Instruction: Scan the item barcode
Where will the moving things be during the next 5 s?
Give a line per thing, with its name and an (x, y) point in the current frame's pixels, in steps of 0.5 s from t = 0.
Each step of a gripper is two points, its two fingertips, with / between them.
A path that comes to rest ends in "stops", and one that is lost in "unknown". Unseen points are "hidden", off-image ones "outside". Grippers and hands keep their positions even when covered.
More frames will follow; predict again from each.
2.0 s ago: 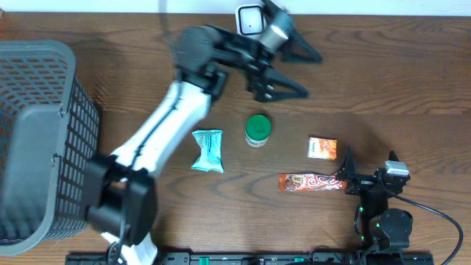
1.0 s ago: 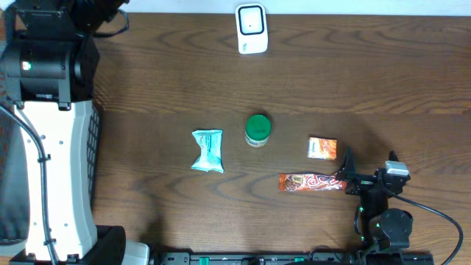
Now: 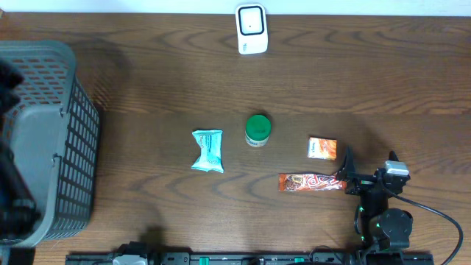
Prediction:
small orange box: (322, 149) (322, 149) (322, 149) (322, 149) (322, 149) (322, 149) (322, 149) (318, 151) (305, 145) (298, 150) (296, 147)
robot's right gripper: (350, 146)/(389, 152) (344, 146)/(381, 150) (330, 158)/(355, 165) (324, 120)/(359, 134) (307, 135)/(341, 142) (303, 136)/(336, 139) (308, 147)/(331, 147) (309, 154)/(326, 155) (291, 135)/(310, 141) (285, 143)/(304, 152) (282, 139)/(301, 148)

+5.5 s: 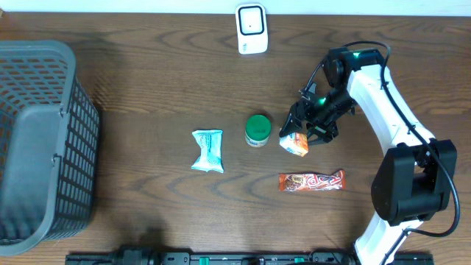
small orange box: (294, 144) hidden hidden hidden hidden hidden (257, 57) (292, 77) (373, 103) (427, 142) hidden
robot's left gripper: outside outside outside/(38, 232) (24, 254)/(70, 233) stops
robot's right gripper: (281, 135)/(299, 144) (284, 90)/(301, 94) (269, 13)/(285, 11) (258, 6)/(273, 5) (241, 10)/(261, 9) (243, 13)/(259, 12) (259, 28)/(259, 28) (290, 55)/(290, 55) (421, 80)/(421, 80) outside (411, 89)/(431, 112)

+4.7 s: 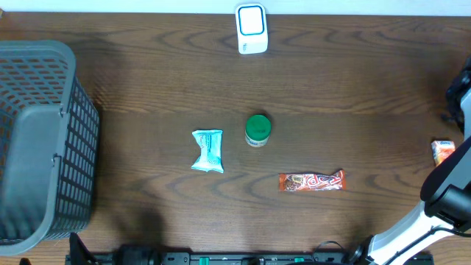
white jar with green lid: (258, 130) (258, 130) (258, 130) (258, 130) (258, 130) (266, 128) (275, 126) (276, 126) (275, 126) (274, 125) (270, 127)
robot's right gripper: (470, 116)/outside (360, 98)/(386, 120) (261, 106)/(291, 131) (256, 97)/(262, 135) (250, 111)/(253, 142) (257, 128)/(266, 144) (260, 127)/(289, 126) (265, 118)/(302, 122) (264, 114)/(296, 130) (257, 120)/(282, 139) (259, 121)/(276, 135)

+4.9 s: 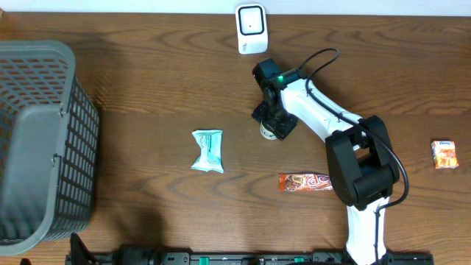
white jar with green lid: (272, 124) (269, 130) (271, 124) (273, 119) hidden hidden hidden hidden hidden hidden (385, 64)
robot's right gripper: (260, 120)/(276, 135) (257, 141)/(277, 150) (265, 143)/(286, 149) (264, 141)/(285, 146) (254, 60)/(277, 58) outside outside (248, 1)/(270, 0) (245, 24)/(265, 19) (279, 47)/(304, 46) (382, 54)/(403, 67)

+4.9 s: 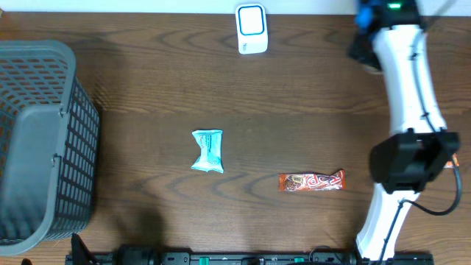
white jar with green lid: (375, 60) (433, 87) (441, 109) (447, 110) stops
light teal packet: (208, 151) (208, 151) (208, 151) (208, 151) (208, 151) (208, 151) (208, 151) (208, 151) (214, 149) (224, 148) (237, 150)
robot's right gripper: (367, 53)/(389, 65) (425, 79)/(440, 96) (431, 100)/(445, 125) outside (315, 74)/(354, 88) (212, 145)/(248, 130) (190, 177)/(217, 153) (186, 171)/(211, 147) (210, 152)/(211, 151) (213, 159)/(214, 159) (234, 155)/(234, 155)

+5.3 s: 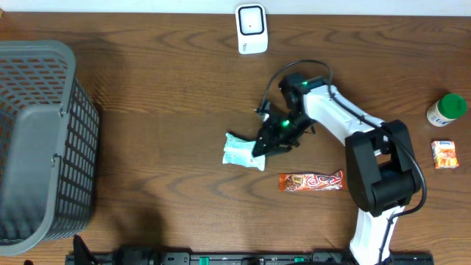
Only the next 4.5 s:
light teal packet: (244, 152) (249, 152) (249, 152) (249, 152) (249, 163) (248, 168) (247, 169) (246, 171) (249, 158) (254, 143)
robot's right gripper: (252, 155)/(259, 156) (258, 123)/(283, 122) (260, 117)/(260, 117) (265, 129)/(265, 129) (273, 162)/(273, 162) (253, 184)/(280, 182) (234, 160)/(261, 155) (240, 161)/(240, 161) (248, 151)/(248, 151) (253, 130)/(253, 130)

